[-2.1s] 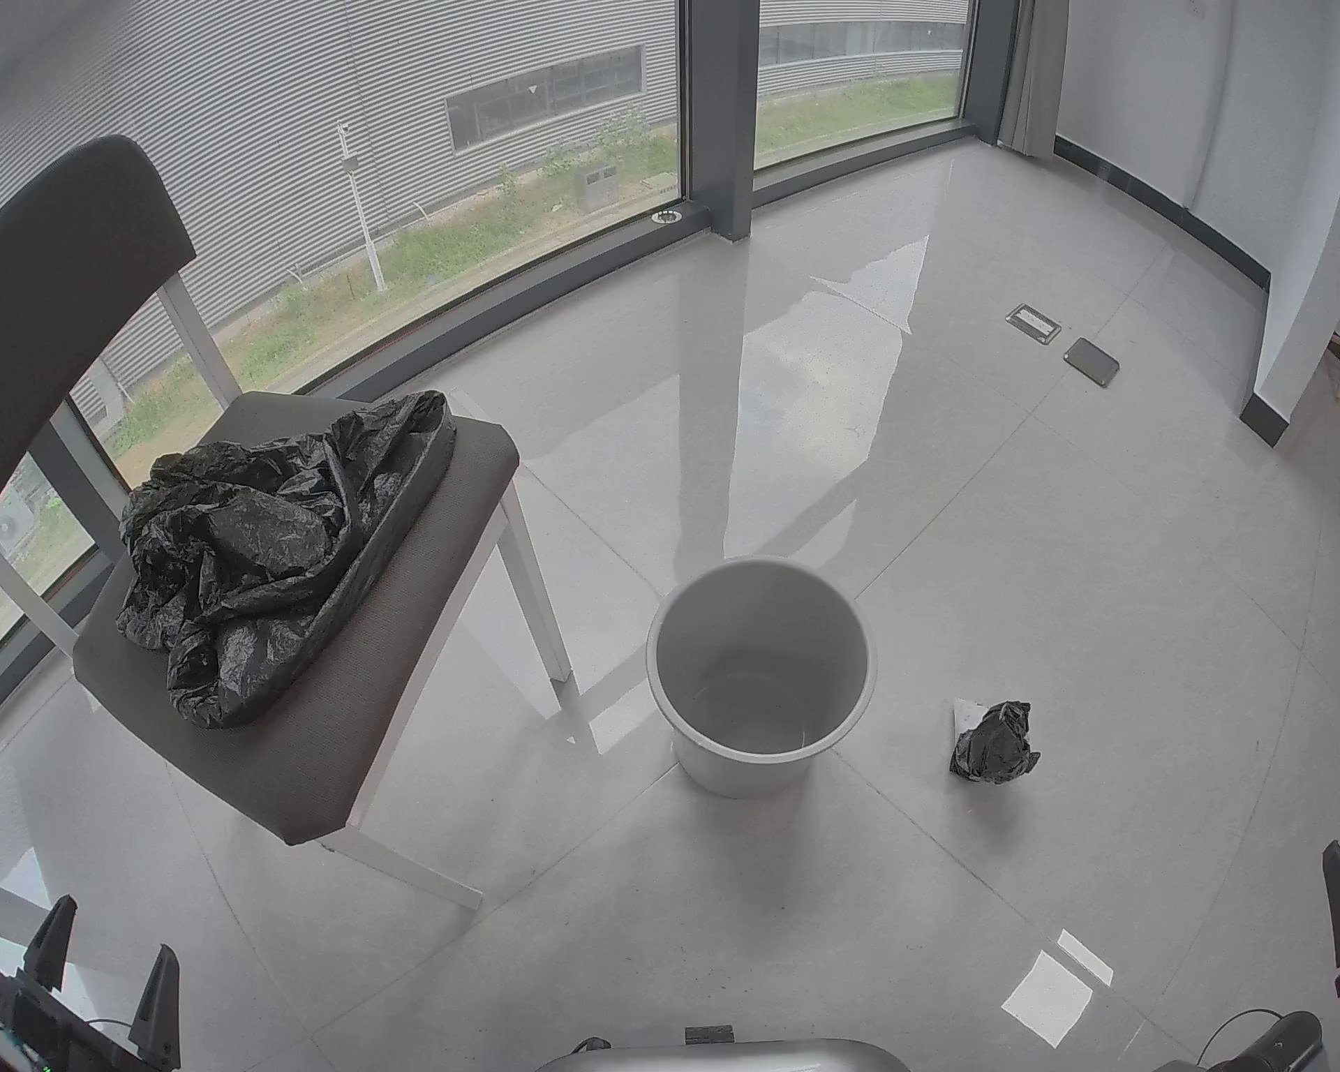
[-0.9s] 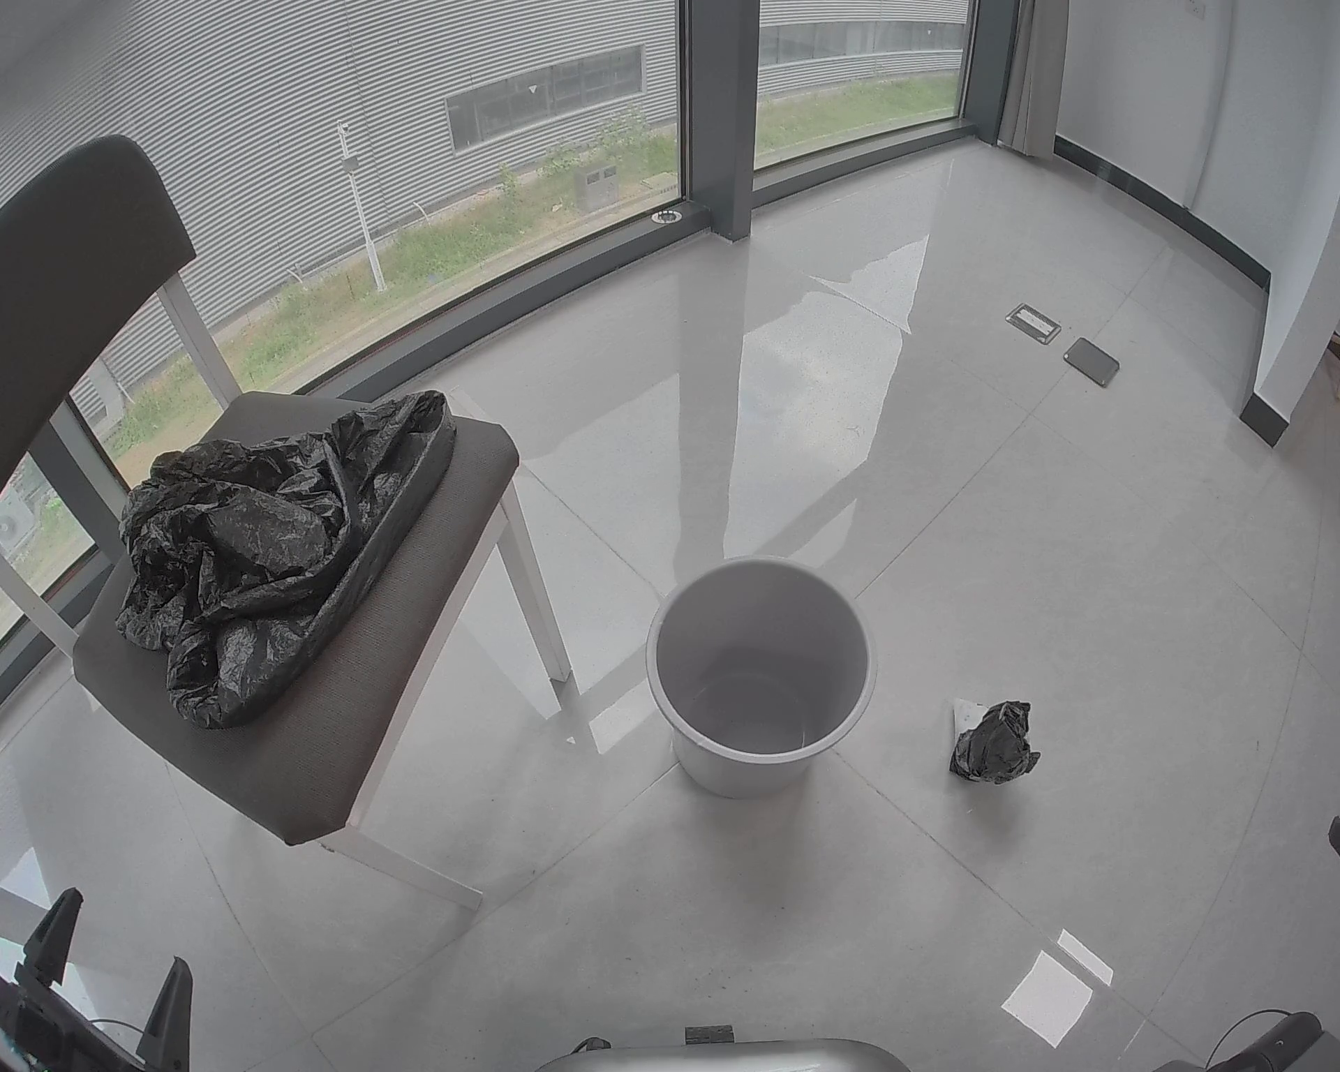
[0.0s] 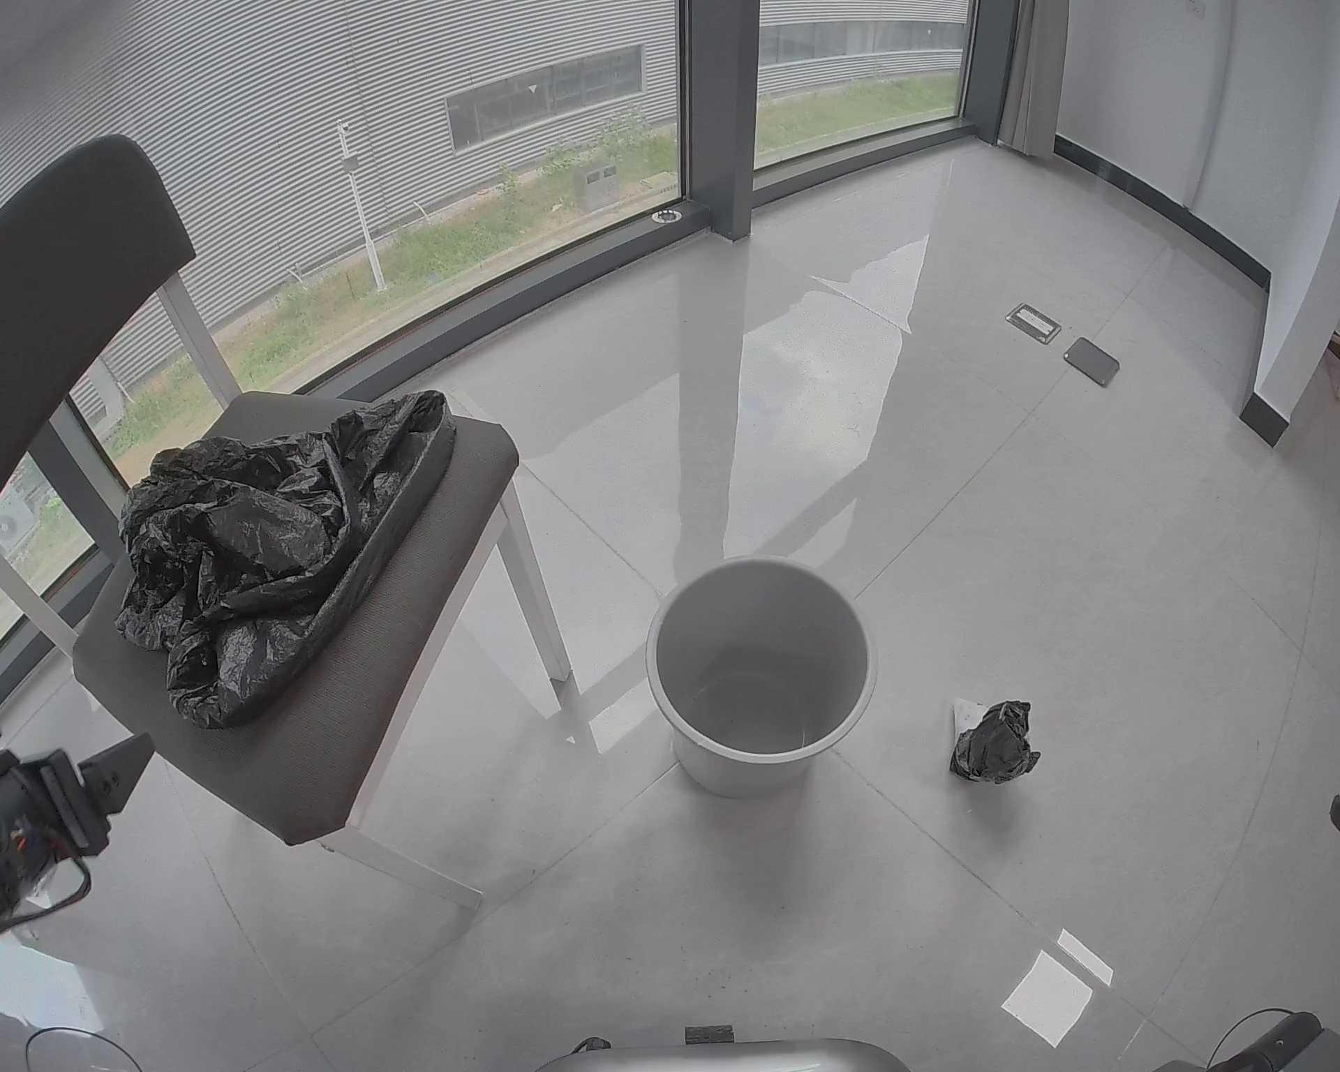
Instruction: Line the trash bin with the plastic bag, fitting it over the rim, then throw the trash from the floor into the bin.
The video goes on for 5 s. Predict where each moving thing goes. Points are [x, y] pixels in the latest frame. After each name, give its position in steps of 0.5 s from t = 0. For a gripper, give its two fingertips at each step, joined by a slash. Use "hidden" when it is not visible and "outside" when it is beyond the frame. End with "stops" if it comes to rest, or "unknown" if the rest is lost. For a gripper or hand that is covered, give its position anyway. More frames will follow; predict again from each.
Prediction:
black plastic bag: [278, 547] [278, 547] [278, 547] [293, 551] [308, 555] [452, 685] [417, 603] [424, 492] [461, 438] [469, 415] [484, 406]
robot's left gripper: [61, 768]/[145, 752] [130, 741]/[204, 677] [153, 732]/[225, 667] [195, 705]/[198, 702] [258, 663]/[263, 663] [275, 558]/[279, 561] [268, 426]/[272, 427] [305, 302]/[310, 300] [343, 205]/[349, 201] [364, 183]/[371, 179] [408, 139]/[415, 134]
robot's right gripper: [1338, 787]/outside [1332, 789]/outside [1338, 781]/outside outside [1322, 750]/outside [1186, 721]/[1252, 633] [983, 764]/[1084, 654] [793, 795]/[926, 684] [696, 770]/[832, 679] [583, 662]/[725, 612] [556, 650]/[691, 614]

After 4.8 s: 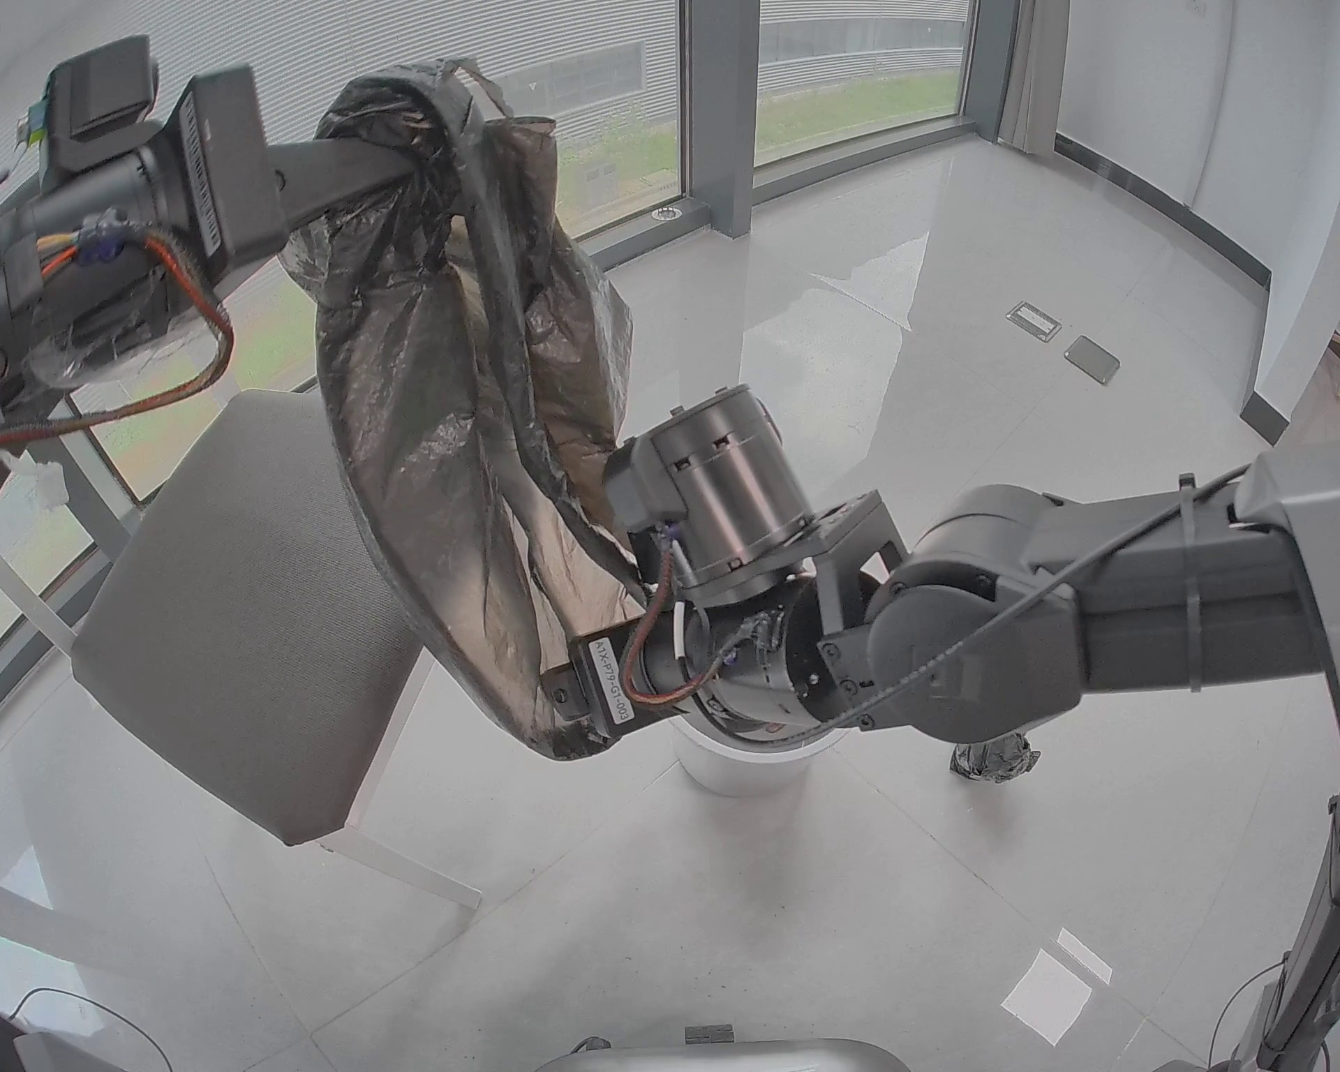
black plastic bag: [477, 408] [495, 403] [512, 398] [539, 425] [703, 535] [765, 590] [789, 626] [812, 659] [835, 693] [821, 696] [798, 693]
robot's left gripper: [386, 160]/[393, 156] [429, 141]/[436, 136] [448, 126]/[455, 122] [465, 201]/[473, 198] [531, 327]/[539, 326] [599, 448]/[605, 448] [605, 522]/[611, 522] [680, 557]/[685, 558] [747, 584]/[752, 584] [676, 591]/[681, 590] [641, 601]/[645, 601]
robot's right gripper: [562, 656]/[700, 615] [552, 631]/[685, 600] [619, 629]/[633, 626] [675, 633]/[681, 632] [890, 701]/[896, 699] [980, 677]/[985, 675] [927, 710]/[932, 707] [931, 734]/[935, 732] [980, 732]/[984, 729] [935, 638]/[939, 636] [907, 634]/[911, 633]

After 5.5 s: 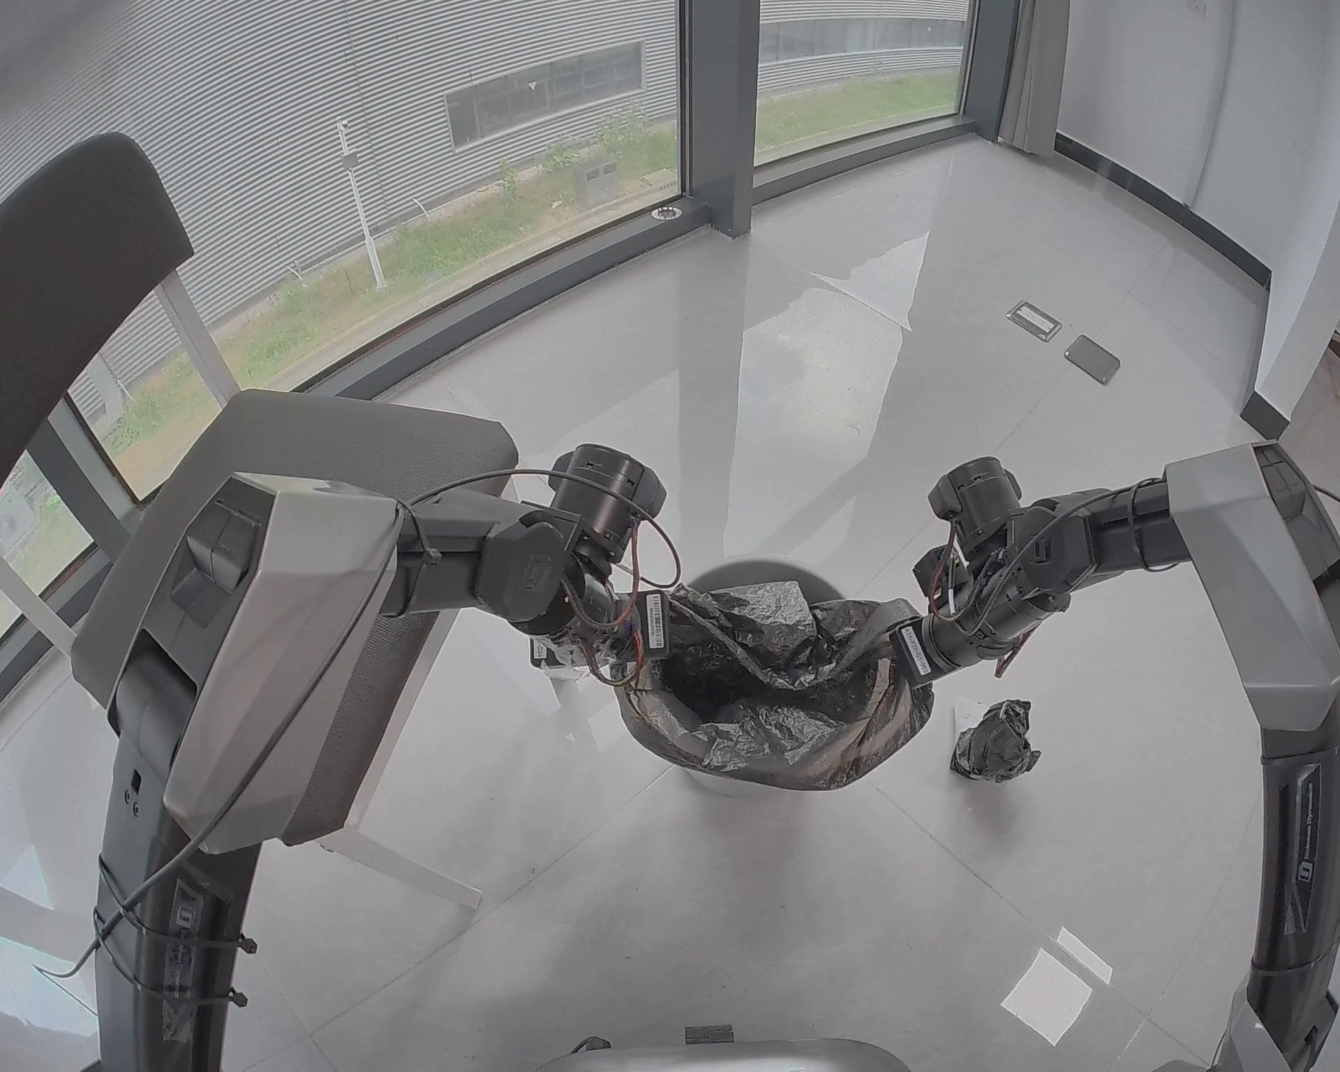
robot's left gripper: [626, 646]/[631, 645] [626, 677]/[631, 676] [579, 716]/[584, 715] [603, 732]/[609, 731] [535, 800]/[639, 794] [559, 768]/[666, 772] [503, 662]/[628, 679] [244, 708]/[377, 786] [363, 534]/[519, 569] [509, 323]/[687, 301] [563, 352]/[745, 341]
robot's right gripper: [914, 663]/[918, 661] [916, 644]/[920, 643] [875, 622]/[953, 604] [880, 606]/[959, 588] [887, 595]/[968, 576] [895, 603]/[977, 583] [927, 611]/[1009, 585] [972, 653]/[1056, 614] [992, 646]/[1075, 604] [914, 632]/[968, 546] [848, 638]/[884, 553]

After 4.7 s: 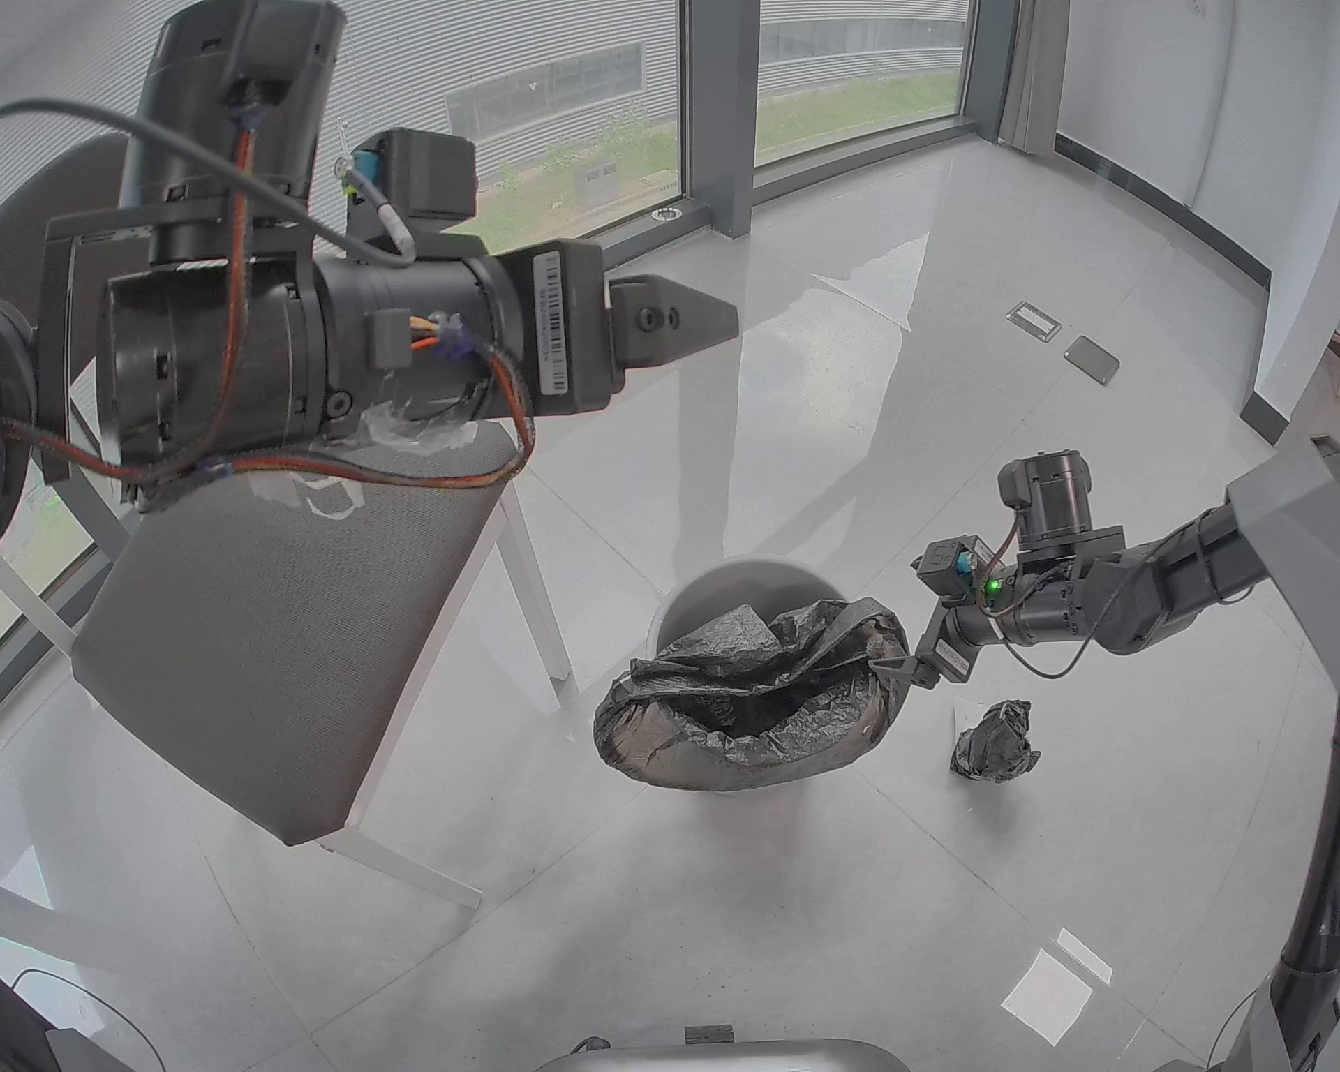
black plastic bag: [760, 701] [760, 701] [760, 699] [760, 696] [762, 689] [768, 662] [760, 683] [760, 683] [760, 683] [760, 683] [762, 706]
robot's left gripper: [544, 344]/[724, 330] [573, 339]/[758, 326] [588, 333]/[773, 320] [600, 332]/[787, 319] [605, 332]/[794, 319] [633, 336]/[830, 327] [638, 332]/[837, 324] [628, 328]/[832, 317] [608, 379]/[812, 380] [607, 440]/[804, 457] [611, 451]/[795, 466]
robot's right gripper: [880, 653]/[921, 564] [847, 655]/[880, 570] [848, 640]/[882, 557] [854, 599]/[866, 571] [866, 566]/[868, 562] [868, 503]/[870, 499] [862, 553]/[865, 547] [860, 531]/[901, 453] [878, 516]/[925, 434] [954, 604]/[1009, 518] [966, 591]/[1022, 504]

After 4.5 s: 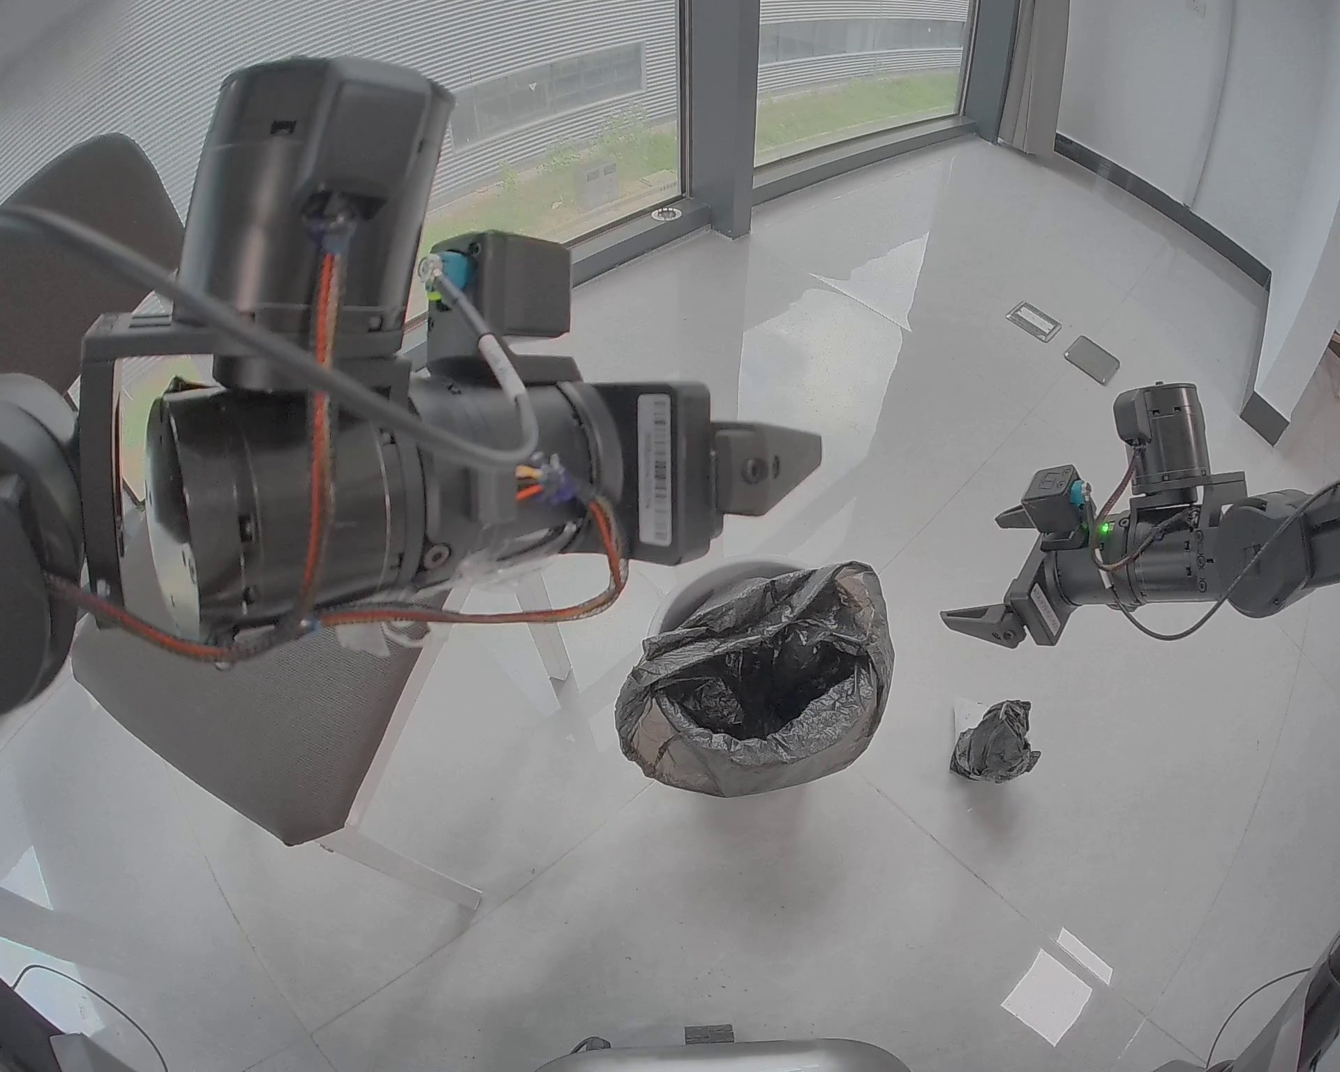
black plastic bag: [760, 683] [762, 706] [764, 729] [766, 752] [766, 752] [766, 752] [766, 752] [765, 749] [764, 747] stops
robot's left gripper: [607, 440]/[804, 457] [611, 451]/[795, 466] [586, 549]/[712, 634] [648, 598]/[743, 690] [689, 621]/[765, 711] [697, 639]/[759, 725] [684, 644]/[744, 725] [709, 674]/[720, 689] [723, 627]/[727, 631] [697, 643]/[700, 646] [700, 651]/[704, 653]
robot's right gripper: [954, 604]/[1009, 518] [966, 591]/[1022, 504] [964, 591]/[1020, 503] [944, 592]/[1003, 502] [953, 583]/[1012, 489] [965, 571]/[1025, 475] [965, 573]/[1025, 476] [964, 577]/[1025, 480] [969, 579]/[1029, 480] [968, 584]/[1028, 485] [965, 590]/[1025, 490]

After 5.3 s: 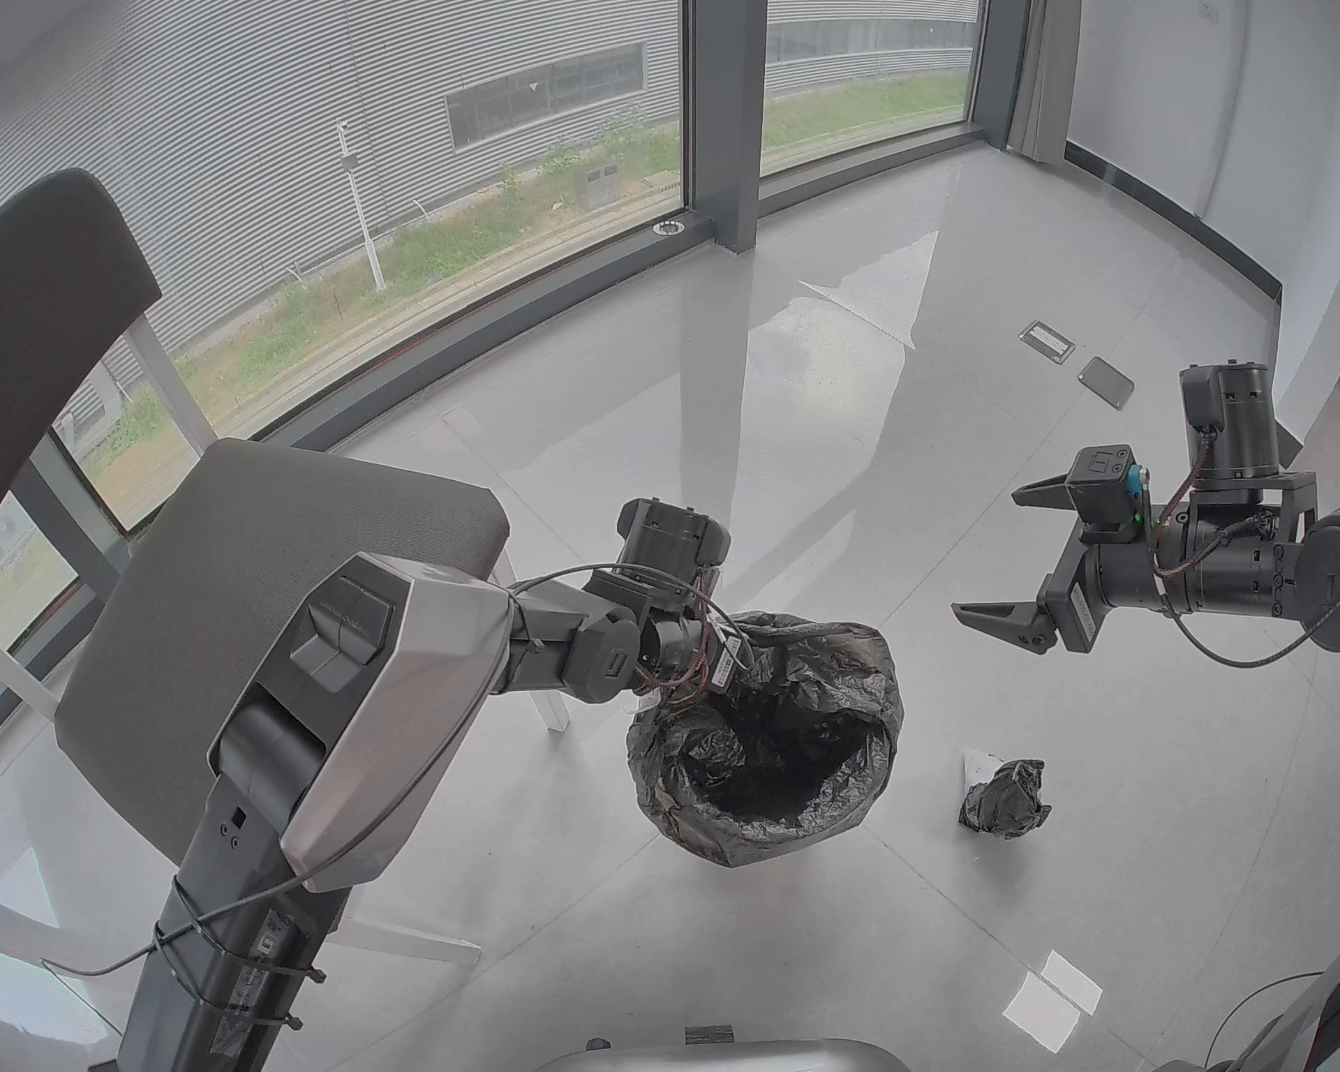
black plastic bag: [764, 735] [757, 715] stops
robot's left gripper: [708, 631]/[712, 633] [707, 560]/[711, 563] [656, 527]/[725, 569] [620, 515]/[705, 562] [616, 545]/[698, 592] [609, 577]/[690, 621] [624, 534]/[710, 576] [611, 532]/[700, 568] [602, 527]/[692, 561] [654, 563]/[743, 603] [657, 557]/[748, 598]
robot's right gripper: [965, 595]/[1025, 494] [964, 596]/[1023, 493] [962, 599]/[1021, 495] [961, 621]/[1020, 516] [969, 638]/[1027, 530] [972, 644]/[1030, 536] [976, 650]/[1034, 540] [984, 651]/[1042, 541] [990, 647]/[1049, 536] [992, 673]/[1050, 560] [998, 687]/[1055, 573]

